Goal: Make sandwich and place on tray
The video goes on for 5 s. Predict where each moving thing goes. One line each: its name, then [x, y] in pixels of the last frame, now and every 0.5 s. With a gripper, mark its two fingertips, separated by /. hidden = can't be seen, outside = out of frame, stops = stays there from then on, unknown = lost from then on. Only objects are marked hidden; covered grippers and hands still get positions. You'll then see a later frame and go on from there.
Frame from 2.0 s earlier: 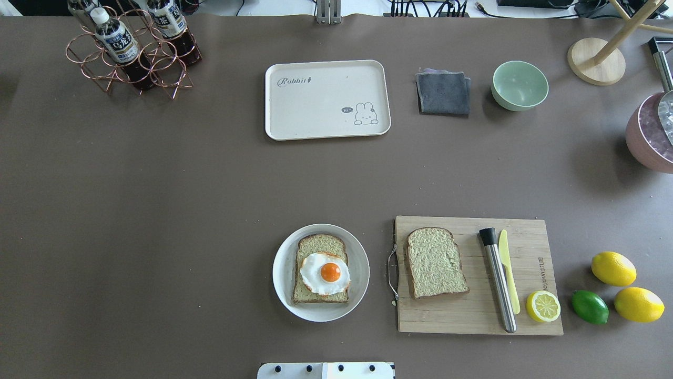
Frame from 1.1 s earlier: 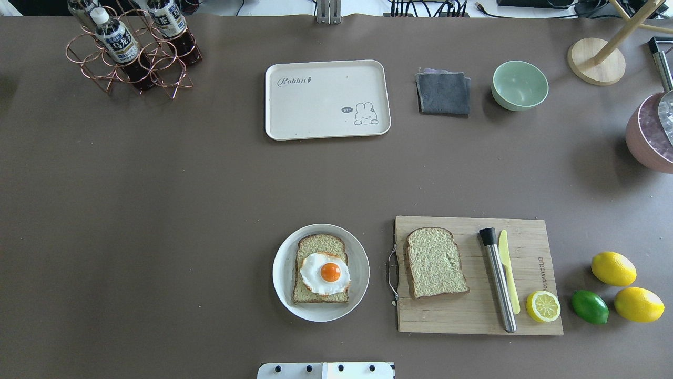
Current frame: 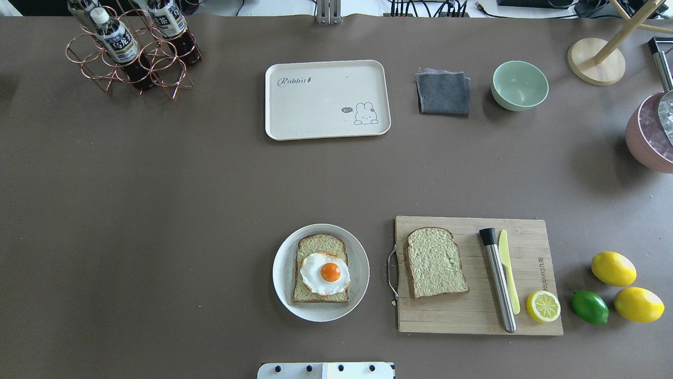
robot's left gripper: outside outside outside [6, 85]/[38, 96] [95, 99]/[125, 110] [168, 143]/[205, 148] [220, 181]/[258, 186] [236, 190]/[275, 195] [240, 186]/[280, 191] stops
robot's right gripper: outside outside outside outside [639, 166]/[671, 163] [567, 179]/[603, 180] [522, 211]/[560, 213] [476, 246]/[514, 248] [446, 256]/[483, 256] [441, 267]/[475, 266] [444, 275]/[469, 273]

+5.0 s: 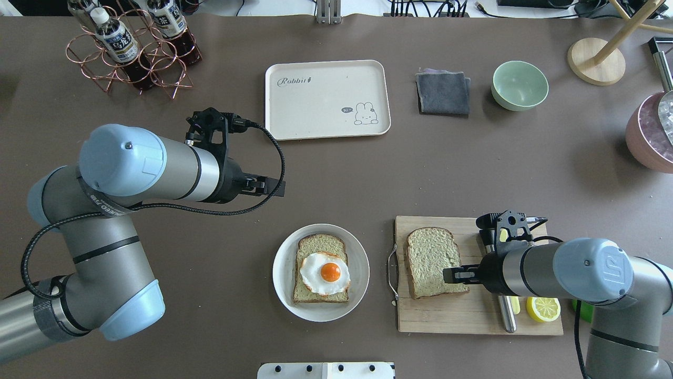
plain bread slice: [435, 263] [435, 263] [427, 259] [399, 248] [371, 237] [345, 253] [322, 267] stops
robot's left gripper: [242, 185]/[281, 190] [242, 185]/[282, 190] [243, 185]/[283, 190] [243, 185]/[283, 191] [237, 188]/[275, 194] [231, 189]/[269, 196] [230, 190]/[269, 197] [231, 191]/[269, 197] [231, 191]/[269, 197] [232, 193]/[270, 199] [241, 217]/[279, 222]
robot's right gripper: [444, 275]/[469, 274] [448, 277]/[467, 276] [453, 274]/[455, 274] [444, 256]/[446, 256] [393, 253]/[395, 253] [354, 273]/[356, 273] [341, 282]/[343, 281] [339, 286]/[341, 286] [336, 284]/[348, 283] [361, 238]/[400, 240] [441, 175]/[482, 176]

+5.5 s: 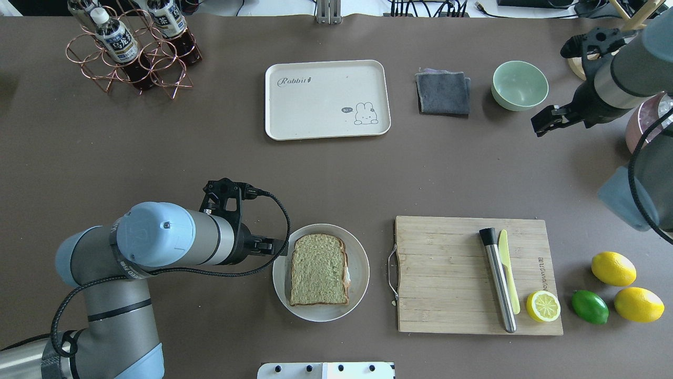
plain bread slice: [319, 271] [319, 271] [319, 271] [319, 272] [321, 276] [326, 239] [328, 170] [327, 118] [326, 95] stops
round white plate: [321, 273] [321, 273] [321, 273] [321, 274] [324, 277] [327, 240] [329, 172] [328, 120] [326, 98] stops
bread slice with brown crust: [321, 271] [321, 271] [321, 271] [321, 272] [323, 276] [327, 240] [329, 172] [328, 120] [327, 98] stops
fried egg: [325, 273] [325, 273] [325, 273] [326, 274] [328, 279] [332, 242] [334, 174] hidden hidden hidden hidden
robot's left gripper: [244, 243]/[283, 248] [254, 256]/[285, 258] [268, 262]/[278, 263] [273, 270]/[282, 270] [280, 272]/[282, 273] [282, 238]/[283, 238] [286, 170]/[288, 170] [285, 114]/[286, 114] [286, 90]/[287, 90] [285, 85]/[293, 85] [270, 75]/[298, 77]
robot's right gripper: [540, 133]/[585, 124] [609, 119]/[658, 110] [626, 121]/outside [628, 122]/outside [629, 123]/outside [630, 125]/outside [644, 133]/outside outside outside outside outside

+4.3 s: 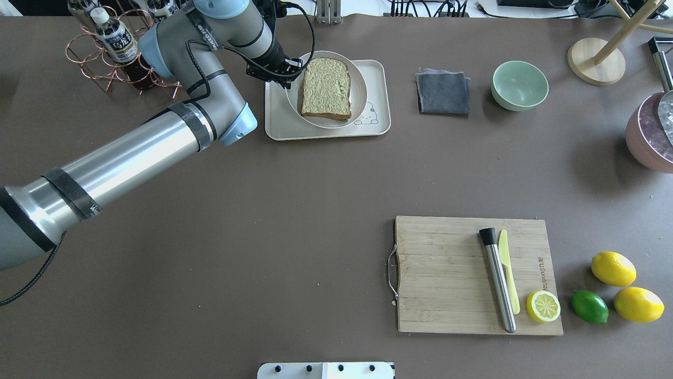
robot's left gripper: [287, 86]/[289, 86] [277, 79]/[299, 81] [248, 81]/[283, 84] [163, 96]/[199, 99] [29, 78]/[64, 91] outside outside outside outside outside outside

